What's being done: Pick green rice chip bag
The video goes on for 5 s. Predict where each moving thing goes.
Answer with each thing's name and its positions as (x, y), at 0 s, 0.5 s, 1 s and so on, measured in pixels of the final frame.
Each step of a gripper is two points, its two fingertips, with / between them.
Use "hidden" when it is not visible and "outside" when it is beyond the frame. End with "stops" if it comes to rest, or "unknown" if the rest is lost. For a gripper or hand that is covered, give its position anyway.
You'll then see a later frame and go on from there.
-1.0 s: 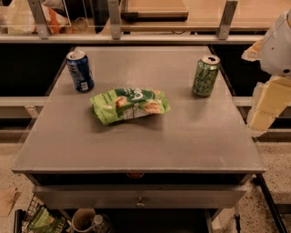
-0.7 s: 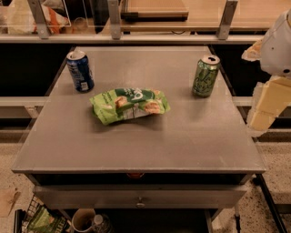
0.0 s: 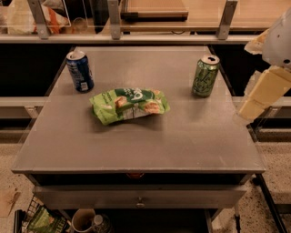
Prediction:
robot gripper: (241, 122)/(246, 48) (211, 109)/(227, 44) (191, 102)/(211, 40) (177, 104)/(199, 43) (164, 120)/(191, 59) (153, 122)/(185, 65) (148, 123)/(182, 68) (146, 123)/(180, 68) (144, 122)/(178, 69) (130, 125)/(159, 70) (121, 129)/(145, 72)

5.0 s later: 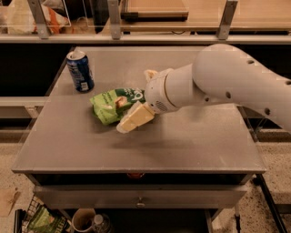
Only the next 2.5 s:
green rice chip bag: (130, 105) (130, 105) (130, 105) (127, 100) (125, 94) (124, 70)
robot gripper: (121, 129)/(145, 72) (120, 127)/(142, 74) (124, 122)/(143, 77) (123, 108)/(136, 78) (122, 95)/(129, 79) (123, 69)/(130, 55)

